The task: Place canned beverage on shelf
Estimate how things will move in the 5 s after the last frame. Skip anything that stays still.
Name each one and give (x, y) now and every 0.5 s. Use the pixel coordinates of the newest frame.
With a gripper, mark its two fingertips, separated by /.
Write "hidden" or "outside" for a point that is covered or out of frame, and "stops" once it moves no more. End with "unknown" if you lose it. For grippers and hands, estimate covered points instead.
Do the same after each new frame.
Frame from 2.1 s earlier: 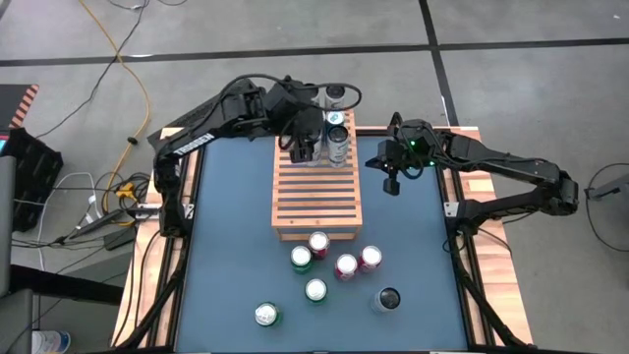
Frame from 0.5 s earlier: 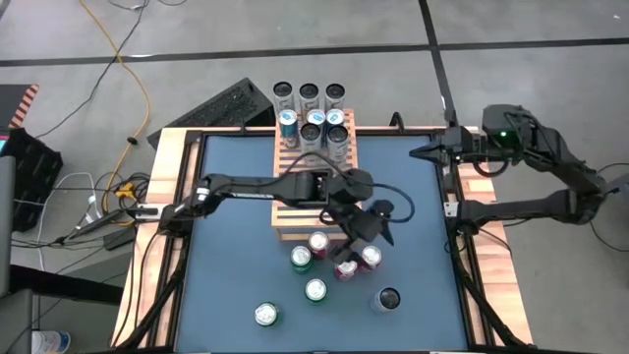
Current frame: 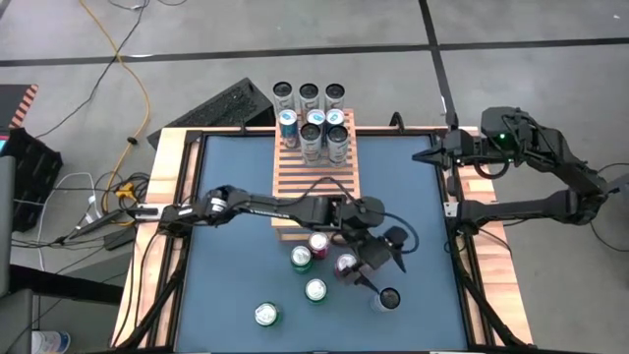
silver can with black lid: (386, 300) (386, 300) (386, 300) (386, 300) (386, 300) (387, 300) (387, 300) (378, 282) (350, 236) (316, 191) (282, 151)
robot's left gripper: (407, 272)/(384, 293) (407, 284)/(385, 305) (400, 287)/(379, 307) (403, 286)/(381, 306) (405, 291)/(384, 310) (400, 301)/(385, 314) (403, 295)/(391, 309) (401, 284)/(393, 303) (364, 230)/(367, 254) (316, 164)/(324, 184) (286, 125)/(291, 145)
robot's right gripper: (412, 158)/(412, 158) (413, 160)/(413, 160) (413, 161)/(413, 161) (414, 161)/(414, 161) (415, 164)/(415, 164) (415, 164)/(415, 164) (415, 164)/(415, 164) (416, 164)/(416, 164) (414, 161)/(414, 161) (411, 150)/(411, 150) (406, 135)/(406, 135)

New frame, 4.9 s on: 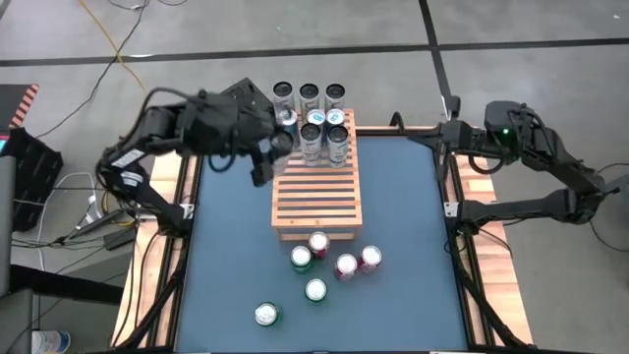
robot's left gripper: (287, 127)/(293, 147) (286, 122)/(290, 141) (287, 122)/(290, 138) (287, 120)/(288, 136) (286, 121)/(288, 137) (285, 123)/(287, 138) (286, 124)/(289, 139) (286, 123)/(289, 139) (285, 121)/(290, 139) (285, 118)/(291, 137) (283, 102)/(289, 124)
robot's right gripper: (407, 137)/(407, 137) (401, 125)/(401, 125) (395, 115)/(395, 115) (394, 111)/(394, 111) (394, 109)/(394, 109) (394, 109)/(394, 109) (395, 108)/(395, 108) (396, 106)/(396, 106) (396, 106)/(396, 106) (396, 101)/(396, 101) (395, 103)/(397, 98)

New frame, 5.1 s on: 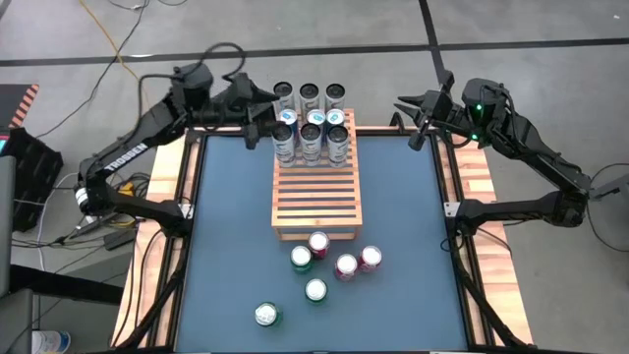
green soda can: (267, 315) (267, 315) (267, 315) (267, 315) hidden hidden hidden hidden hidden (300, 223) (318, 195)
robot's left gripper: (281, 99)/(287, 122) (283, 169)/(284, 197) (299, 248)/(305, 276) (273, 280)/(282, 307) (271, 301)/(277, 328) (273, 304)/(278, 332) (273, 304)/(276, 331) (275, 308)/(278, 330) (279, 292)/(282, 314) (287, 220)/(296, 239) (315, 169)/(327, 185)
robot's right gripper: (395, 103)/(397, 98) (395, 105)/(397, 100) (395, 105)/(397, 100) (388, 111)/(390, 107) (387, 113)/(389, 108) (387, 113)/(389, 108) (387, 114)/(388, 109) (388, 118)/(390, 113) (388, 118)/(390, 113) stops

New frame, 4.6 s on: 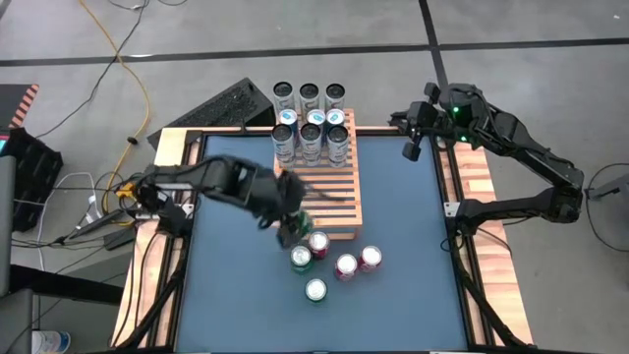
green soda can: (300, 223) (323, 188) (332, 175) stops
robot's left gripper: (291, 208)/(301, 226) (318, 166)/(330, 182) (322, 158)/(335, 172) (324, 166)/(338, 178) (324, 164)/(338, 181) (324, 153)/(339, 173) (298, 159)/(311, 177) (316, 189)/(316, 190) (320, 185)/(320, 185) (325, 183)/(325, 183) (326, 180)/(326, 180)

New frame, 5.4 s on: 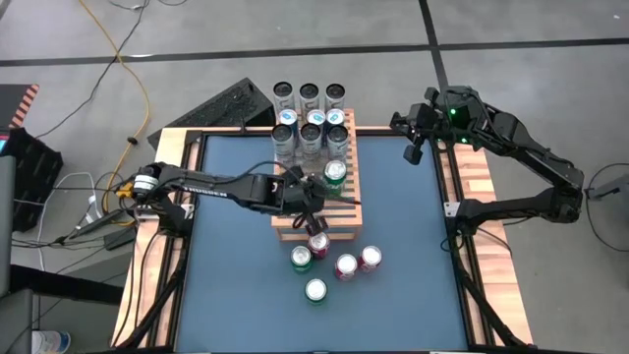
robot's left gripper: (321, 197)/(321, 197) (332, 194)/(332, 194) (336, 196)/(336, 196) (335, 193)/(335, 193) (337, 203)/(338, 204) (312, 250)/(312, 267) (304, 251)/(308, 274) (304, 248)/(309, 267) stops

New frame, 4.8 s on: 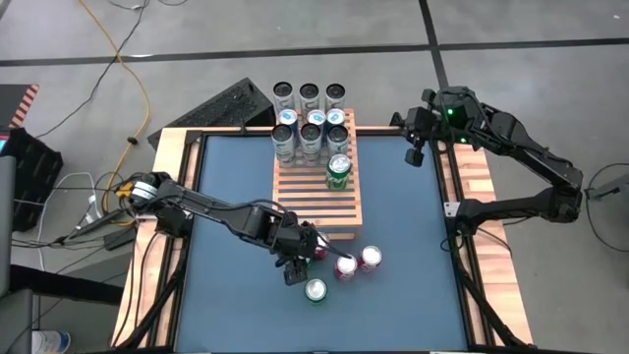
robot's left gripper: (304, 246)/(307, 263) (305, 249)/(308, 265) (305, 250)/(308, 267) (298, 250)/(299, 267) (301, 239)/(302, 256) (296, 242)/(297, 261) (298, 241)/(299, 261) (287, 232)/(289, 251) (300, 249)/(303, 268) (301, 261)/(297, 279) (288, 234)/(286, 258)
robot's right gripper: (391, 130)/(392, 125) (390, 127)/(391, 122) (390, 127)/(391, 122) (388, 124)/(390, 119) (388, 120)/(390, 116) (381, 123)/(382, 118) (389, 113)/(390, 108) (390, 114)/(391, 109) (390, 112)/(391, 107) (389, 109)/(391, 105) (388, 106)/(390, 101)

